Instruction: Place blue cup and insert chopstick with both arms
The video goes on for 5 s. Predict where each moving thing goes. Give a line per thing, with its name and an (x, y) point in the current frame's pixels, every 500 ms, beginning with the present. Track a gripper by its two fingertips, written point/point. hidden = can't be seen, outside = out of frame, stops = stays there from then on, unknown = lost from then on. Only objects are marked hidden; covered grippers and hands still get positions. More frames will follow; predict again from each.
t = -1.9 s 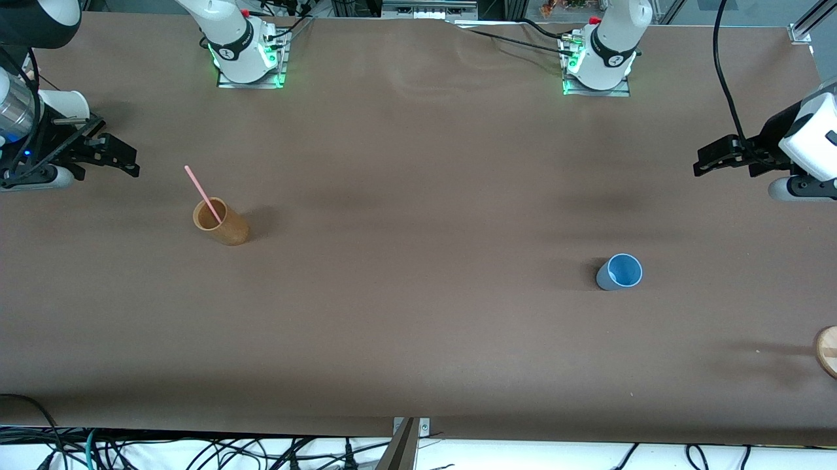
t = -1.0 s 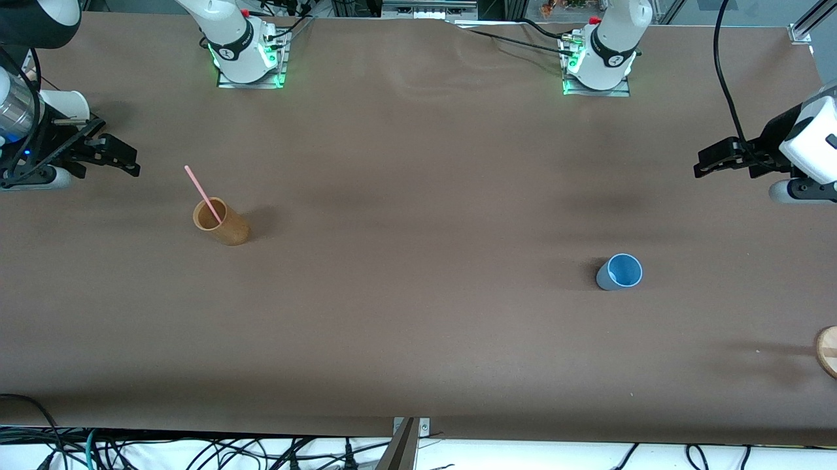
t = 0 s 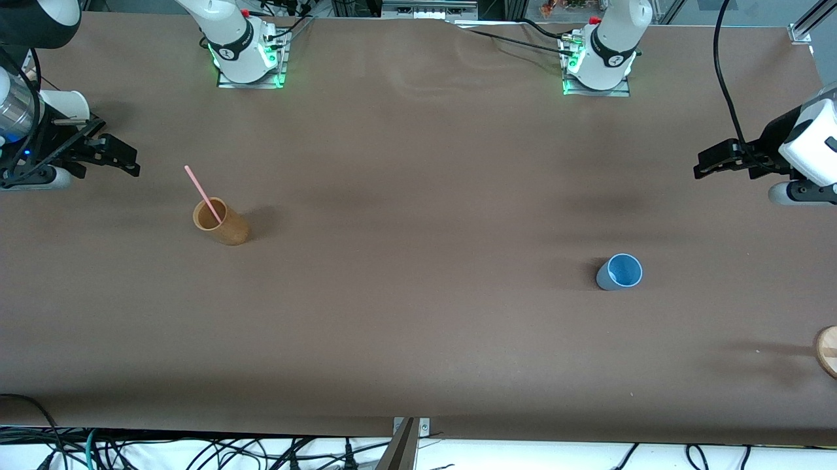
robot's left gripper: (697, 173)/(747, 174) (697, 173)/(747, 174) (697, 173)/(747, 174) (697, 173)/(747, 174) (694, 176)/(744, 177) (693, 177)/(743, 177) (684, 190)/(732, 190) (653, 240)/(696, 239) (638, 263)/(678, 263) (632, 275)/(671, 275) (622, 274)/(659, 274)

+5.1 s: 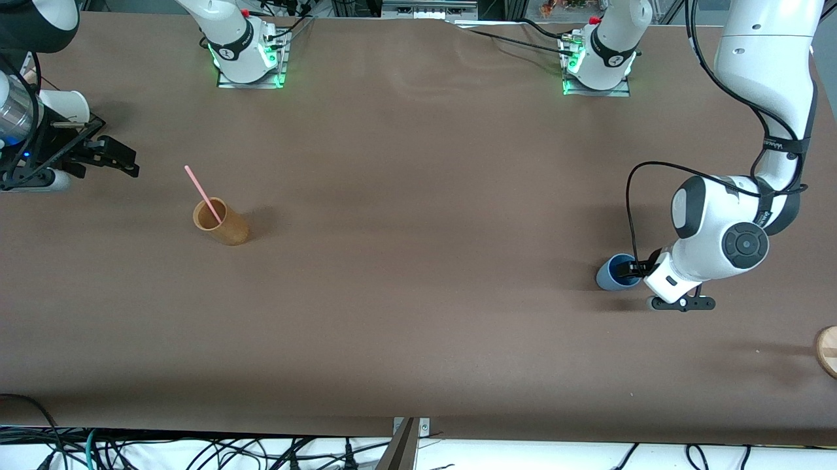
blue cup: (620, 272) (621, 272) (625, 273) (551, 256) (464, 236) hidden hidden hidden hidden hidden (382, 221)
robot's left gripper: (621, 274)/(657, 274) (633, 273)/(642, 273) (639, 274)/(641, 274) (588, 266)/(590, 266) (484, 233)/(486, 233) (419, 215)/(421, 215) (395, 214)/(397, 214) (389, 218)/(400, 217) (390, 230)/(425, 226) (442, 254)/(485, 249) (570, 257)/(617, 257)
robot's right gripper: (85, 173)/(134, 172) (85, 173)/(134, 172) (85, 173)/(134, 172) (85, 173)/(134, 172) (85, 173)/(134, 172) (85, 173)/(135, 172) (86, 173)/(135, 172) (89, 173)/(138, 172) (92, 172)/(141, 171) (146, 184)/(188, 182) (177, 191)/(214, 188)

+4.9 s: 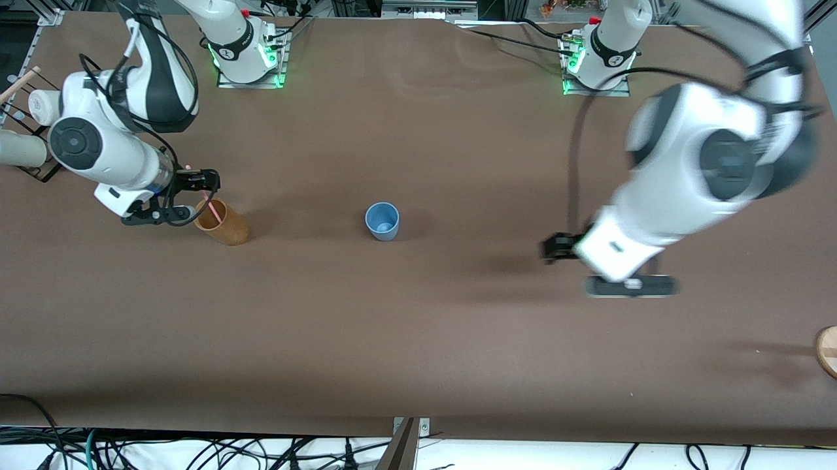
pink chopstick: (204, 197) (204, 197) (205, 196) (211, 192) (226, 182) (292, 167) (357, 182) (378, 196) stops
brown wooden cup: (221, 221) (219, 222) (217, 223) (215, 226) (215, 235) stops
robot's left gripper: (554, 258)/(601, 258) (676, 242)/(724, 240) (714, 196)/(763, 191) (705, 172)/(755, 171) (702, 178)/(751, 177) (701, 181)/(750, 180) (704, 186)/(754, 186) stops
robot's right gripper: (174, 191)/(212, 188) (193, 189)/(211, 187) (201, 188)/(205, 188) (198, 185)/(201, 184) (206, 155)/(210, 155) (280, 128)/(284, 128) (354, 156)/(358, 156) (372, 178)/(376, 178) (358, 185)/(378, 189) (267, 202)/(310, 210) (154, 206)/(201, 204)

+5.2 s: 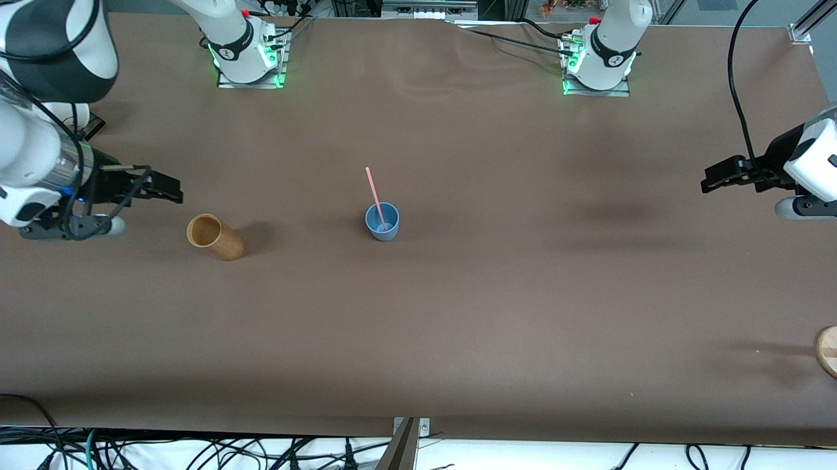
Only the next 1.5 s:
robot's right gripper: (132, 201)/(180, 198) (119, 177)/(165, 175) (107, 178)/(156, 176) (102, 177)/(151, 176)

